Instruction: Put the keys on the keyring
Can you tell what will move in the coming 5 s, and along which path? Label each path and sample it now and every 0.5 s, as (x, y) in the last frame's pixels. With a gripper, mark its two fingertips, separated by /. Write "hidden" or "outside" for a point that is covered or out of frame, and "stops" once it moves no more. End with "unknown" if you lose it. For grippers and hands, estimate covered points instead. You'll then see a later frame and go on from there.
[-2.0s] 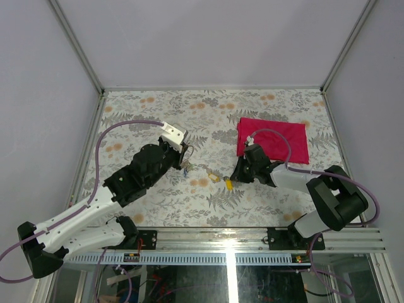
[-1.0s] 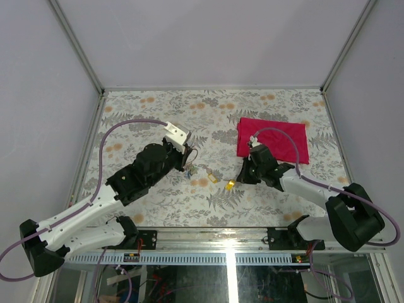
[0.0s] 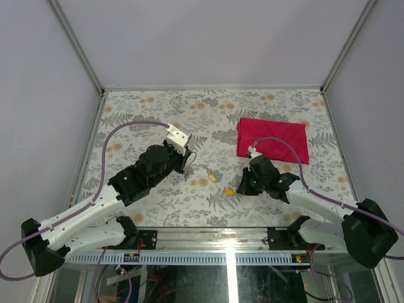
large metal keyring with keys: (189, 163) (188, 167) (188, 167) (189, 167) (190, 168) (191, 168) (191, 169) (191, 169) (191, 169) (198, 165) (203, 161)
key with yellow tag: (232, 191) (232, 199) (235, 195) (236, 195) (236, 195) (236, 195) (236, 195) (236, 195) (236, 190) (230, 175) (224, 165)
robot's left gripper: (189, 150)/(190, 151) (189, 153)/(190, 154) (190, 153)/(190, 154) (190, 154)/(191, 154) (190, 154)/(191, 154) (191, 155)/(192, 155) (191, 155)/(192, 156) (191, 156)/(192, 157) (192, 157)/(192, 157) (196, 153)/(197, 153) (201, 148)/(202, 149)
robot's right gripper: (238, 191)/(238, 191) (237, 199)/(237, 199) (238, 194)/(241, 194) (240, 195)/(247, 196) (239, 195)/(248, 195) (240, 190)/(244, 188) (239, 196)/(243, 194) (240, 196)/(242, 195) (239, 189)/(239, 189) (234, 166)/(234, 166) (222, 161)/(222, 161)

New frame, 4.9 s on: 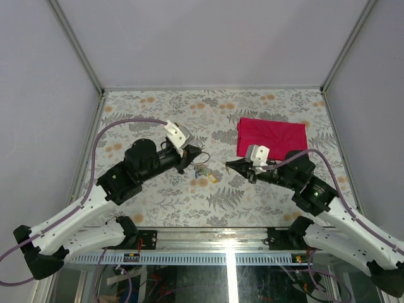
large metal keyring with keys: (202, 162) (204, 160) (202, 161) (196, 169) (191, 177) (191, 180) (191, 169) (197, 167) stops
key with yellow tag: (227, 167) (216, 159) (217, 155) (238, 158) (240, 192) stops
robot's left gripper: (200, 149)/(201, 150) (202, 145)/(202, 146) (204, 146)/(204, 146) (197, 158)/(197, 158) (191, 165)/(192, 166) (191, 165)/(192, 165) (191, 156)/(191, 156) (197, 156)/(197, 156) stops
robot's right gripper: (226, 163)/(226, 163) (214, 155)/(214, 155) (212, 148)/(212, 148) (238, 153)/(238, 153) (238, 188)/(238, 188) (234, 185)/(239, 184) (222, 152)/(231, 155) (201, 142)/(209, 149) (197, 148)/(204, 153) (198, 150)/(201, 153) (199, 153)/(199, 153)

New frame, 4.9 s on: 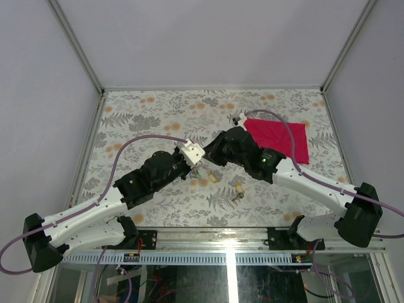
robot's left gripper: (197, 156)/(197, 156) (191, 149)/(199, 158) (188, 143)/(199, 159) (199, 145)/(206, 156) (203, 149)/(206, 153) (204, 151)/(205, 152) (204, 149)/(205, 151) (202, 149)/(203, 151) (199, 148)/(200, 149) (199, 149)/(200, 151) (195, 151)/(196, 152)
robot's right gripper: (199, 153)/(199, 153) (202, 151)/(202, 151) (204, 150)/(204, 150) (204, 151)/(204, 151) (204, 150)/(204, 150) (205, 149)/(205, 149) (205, 149)/(206, 149) (221, 147)/(226, 145) (229, 165)/(237, 164) (241, 190)/(249, 188) (237, 184)/(243, 177)

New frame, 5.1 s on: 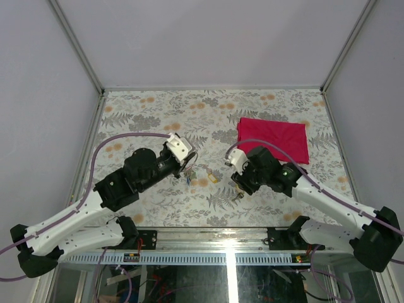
key with yellow tag: (239, 192) (239, 192) (239, 192) (239, 192) hidden hidden (218, 168) (212, 166) (206, 164) (202, 162) (201, 160)
robot's right gripper: (240, 187)/(244, 179) (246, 198)/(248, 190) (243, 196)/(245, 189) (243, 193)/(243, 193) (239, 189)/(239, 189) (231, 175)/(231, 175) (210, 164)/(210, 164) (201, 162)/(201, 162) (202, 159)/(202, 159) stops

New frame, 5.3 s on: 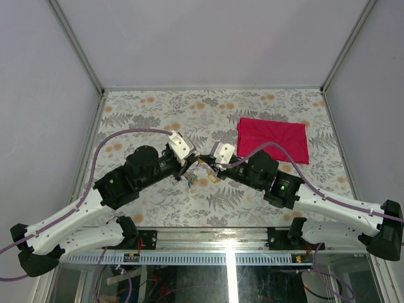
large metal keyring with keys: (191, 170) (192, 169) (193, 168) (194, 167) (195, 168) (197, 177) (195, 181) (198, 180) (199, 179) (200, 178) (201, 176)
key with yellow tag: (200, 160) (200, 159) (201, 158) (203, 157) (204, 156) (205, 164) (203, 169) stops
robot's left gripper: (197, 156)/(198, 158) (198, 155)/(199, 157) (198, 155)/(199, 156) (200, 154)/(201, 155) (201, 156)/(202, 157) (204, 165)/(205, 166) (203, 172)/(204, 173) (206, 171)/(207, 172) (206, 170)/(207, 171) (204, 167)/(205, 168) (199, 162)/(203, 167)
robot's right gripper: (200, 156)/(200, 156) (201, 154)/(201, 154) (203, 153)/(203, 153) (204, 151)/(204, 151) (206, 150)/(206, 150) (208, 156)/(211, 151) (223, 167)/(230, 154) (213, 186)/(221, 172) (201, 177)/(208, 168) (203, 171)/(203, 171) (207, 172)/(207, 172)

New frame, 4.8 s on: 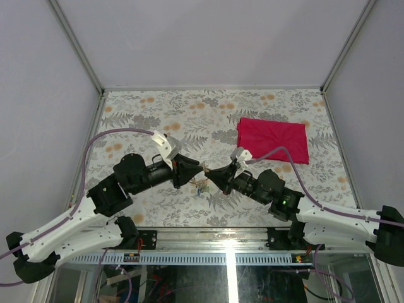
large metal keyring with keys: (200, 178) (203, 174) (204, 168) (204, 167) (204, 167) (204, 169) (206, 172) (207, 180) (207, 192) (206, 202) (205, 203)
key with yellow tag: (205, 168) (205, 167) (207, 162) (206, 162) (206, 162) (206, 164) (207, 169) (208, 181) (209, 197) (210, 211) (208, 213)
robot's left gripper: (201, 163)/(203, 167) (196, 161)/(200, 168) (191, 163)/(196, 178) (185, 161)/(191, 175) (186, 162)/(192, 176) (198, 167)/(199, 171) (199, 170)/(200, 171) (199, 178)/(199, 179) (200, 194)/(200, 194) stops
robot's right gripper: (206, 172)/(206, 172) (209, 169)/(209, 169) (212, 162)/(212, 162) (211, 163)/(211, 163) (211, 164)/(211, 164) (210, 164)/(210, 164) (214, 168)/(217, 162) (234, 170)/(238, 160) (220, 183)/(223, 170) (208, 196)/(207, 179) (200, 201)/(198, 182)

